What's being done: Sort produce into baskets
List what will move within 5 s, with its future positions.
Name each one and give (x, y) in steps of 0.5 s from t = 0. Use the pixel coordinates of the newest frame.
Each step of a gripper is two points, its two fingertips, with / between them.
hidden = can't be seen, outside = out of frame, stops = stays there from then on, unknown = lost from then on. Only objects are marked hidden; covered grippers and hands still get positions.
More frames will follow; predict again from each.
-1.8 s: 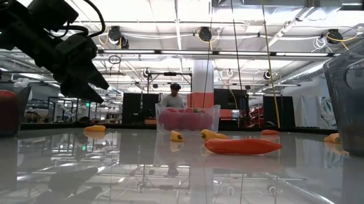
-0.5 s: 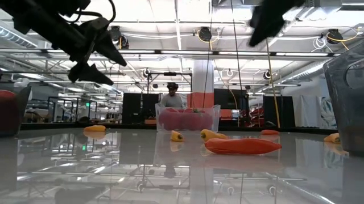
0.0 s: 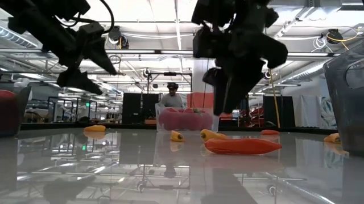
yellow mini pepper: (213, 136) (213, 136) (212, 125) (248, 67) (332, 2) hidden hidden hidden hidden hidden hidden
robot's left gripper: (103, 93)/(116, 75) (93, 99)/(105, 82) (95, 97)/(106, 83) (96, 96)/(105, 90) (83, 110)/(82, 118) (72, 127)/(65, 134) (74, 126)/(67, 134) stops
robot's right gripper: (227, 113)/(217, 114) (223, 140)/(213, 139) (231, 143)/(231, 143) (256, 61)/(256, 62) outside outside outside outside (356, 107)/outside (353, 133)/(355, 134) (356, 151)/(357, 148)

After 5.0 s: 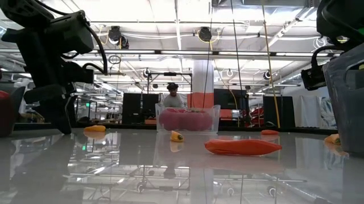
orange mini pepper: (343, 139) (339, 103) (335, 68) (340, 7) hidden hidden hidden hidden hidden hidden hidden
orange mini pepper: (94, 129) (94, 129) (94, 129) (94, 129) (94, 129) (94, 129) (94, 129) (100, 125) (109, 119) (128, 102) (169, 39)
long orange pepper: (338, 138) (333, 138) (328, 138) stops
robot's left gripper: (75, 126)/(68, 134) (75, 126)/(69, 133) (91, 121)/(92, 123) (95, 118)/(98, 121) (101, 116)/(99, 119) (102, 94)/(101, 96) (92, 112)/(97, 113) (92, 132)/(97, 135) (94, 134)/(96, 135) (128, 106)/(128, 106) (175, 38)/(174, 37)
robot's right gripper: (356, 151)/(357, 148) (358, 146)/(358, 146) (352, 108)/(353, 108) outside outside outside (277, 32)/(281, 49) (270, 38)/(274, 53) (268, 39)/(272, 54) (264, 37)/(268, 52) (195, 16)/(198, 28)

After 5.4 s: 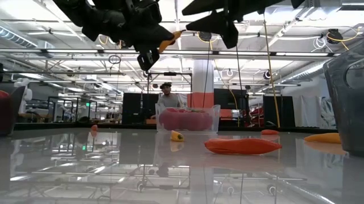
orange mini pepper: (169, 41) (168, 42) (168, 43) (168, 44) (174, 42) (194, 32) hidden hidden hidden hidden hidden
robot's left gripper: (174, 41)/(173, 39) (174, 40)/(174, 39) (172, 44)/(172, 42) (172, 45)/(172, 44) (174, 51)/(172, 39) (145, 78)/(142, 63) (97, 118)/(106, 118) (89, 126)/(102, 127) (88, 128)/(101, 129) (91, 127)/(102, 127) (99, 124)/(107, 124)
robot's right gripper: (183, 16)/(186, 29) (180, 31)/(183, 43) (178, 30)/(180, 41) (179, 35)/(179, 36) (180, 37)/(180, 37) (221, 12)/(221, 12) outside outside outside outside (303, 85)/(307, 89)

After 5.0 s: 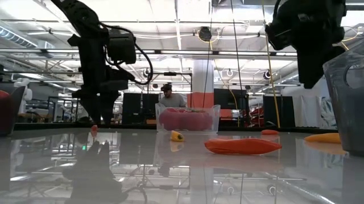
long orange pepper: (326, 138) (326, 139) (321, 126) (305, 63) hidden hidden hidden hidden hidden hidden hidden
robot's left gripper: (99, 124)/(107, 124) (106, 123)/(115, 122) (109, 121)/(118, 121) (119, 120)/(128, 118) (126, 117)/(134, 116) (130, 115)/(139, 113) (130, 115)/(139, 113) (130, 117)/(138, 112) (124, 117)/(132, 110) (123, 115)/(134, 109) (123, 114)/(135, 108)
robot's right gripper: (303, 85)/(307, 89) (318, 133)/(323, 131) (329, 148)/(329, 148) (286, 68)/(286, 68) outside outside outside (298, 74)/(299, 78) (267, 105)/(267, 106) (273, 133)/(267, 130) (273, 135)/(270, 133)

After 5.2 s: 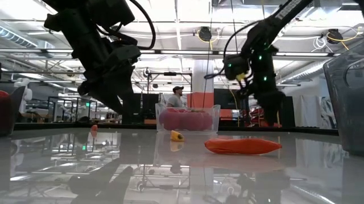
small red pepper: (271, 125) (290, 74) (335, 36) hidden hidden hidden hidden hidden hidden hidden hidden
long red pepper: (242, 146) (242, 146) (242, 146) (242, 146) (242, 146) (242, 146) (242, 146) (242, 146) (242, 149) (237, 82) hidden
robot's left gripper: (124, 113)/(134, 108) (127, 110)/(136, 107) (130, 105)/(139, 103) (137, 102)/(146, 101) (139, 101)/(149, 99) (143, 102)/(152, 98) (134, 110)/(140, 107) (114, 121)/(114, 123) (112, 126)/(111, 128) (111, 126)/(110, 128) (109, 127)/(108, 129)
robot's right gripper: (271, 125)/(271, 125) (281, 80)/(281, 81) (329, 32)/(330, 34) outside outside outside/(263, 15) outside/(196, 8) (207, 84)/(212, 97) (249, 164)/(249, 160) (240, 109)/(241, 110) outside

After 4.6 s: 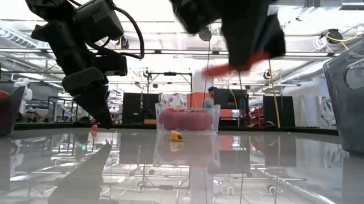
small red pepper: (94, 128) (94, 128) (94, 128) (94, 128) (94, 128) (94, 128) (94, 128) (94, 128) (94, 128) (137, 104) (163, 55)
robot's left gripper: (111, 126)/(110, 128) (109, 127)/(108, 129) (115, 125)/(113, 126) (123, 92)/(127, 92) (102, 101)/(114, 101) (88, 115)/(103, 115) (85, 123)/(101, 122) (84, 130)/(99, 129) (92, 130)/(94, 130) (136, 111)/(137, 110) (161, 63)/(161, 61)
robot's right gripper: (244, 69)/(245, 72) outside outside outside/(308, 9) (248, 23)/(254, 30) (254, 38)/(251, 39) (256, 59)/(254, 60) (255, 59)/(254, 60) (255, 59)/(254, 60) (243, 51)/(247, 56) (213, 2)/(218, 16)

